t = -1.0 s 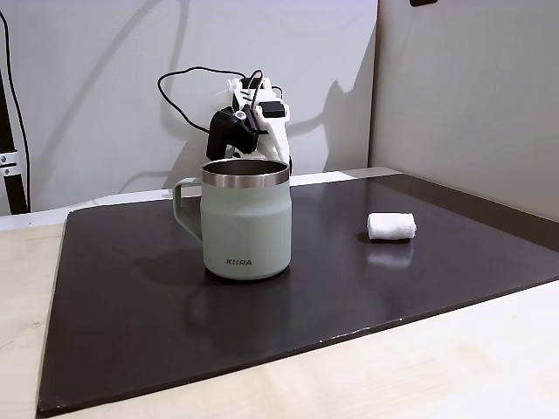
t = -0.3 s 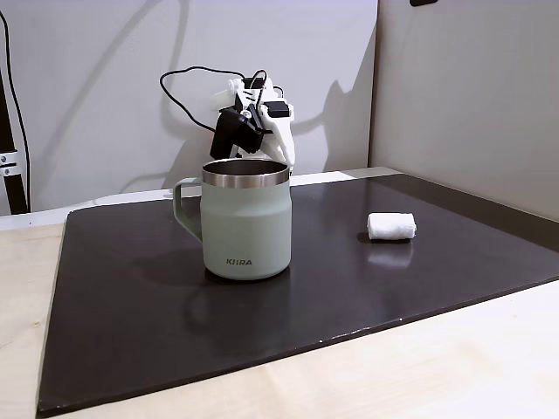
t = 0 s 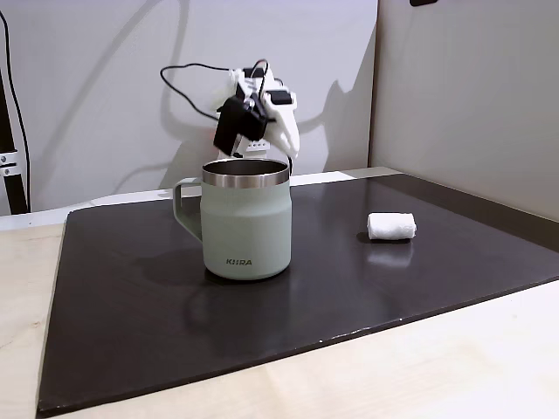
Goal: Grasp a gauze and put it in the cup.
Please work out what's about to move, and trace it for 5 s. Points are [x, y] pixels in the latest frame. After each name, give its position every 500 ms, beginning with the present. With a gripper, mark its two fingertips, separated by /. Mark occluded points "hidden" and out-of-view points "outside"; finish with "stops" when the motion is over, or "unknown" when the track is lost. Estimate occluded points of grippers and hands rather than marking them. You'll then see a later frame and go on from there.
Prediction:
white gauze roll: [391, 226] [391, 226] [391, 226] [391, 226] [391, 226] [392, 224] [392, 222] [351, 173] [310, 124] [260, 102] [236, 126]
white robot gripper: [296, 157]/[291, 155] [314, 122]/[308, 120] [348, 145]/[351, 139] [375, 181]/[379, 177] [386, 219]/[384, 211] [389, 226]/[386, 216] [393, 232]/[389, 222] [350, 184]/[349, 175] [306, 135]/[309, 129] [255, 113]/[262, 108] [228, 139]/[240, 132]

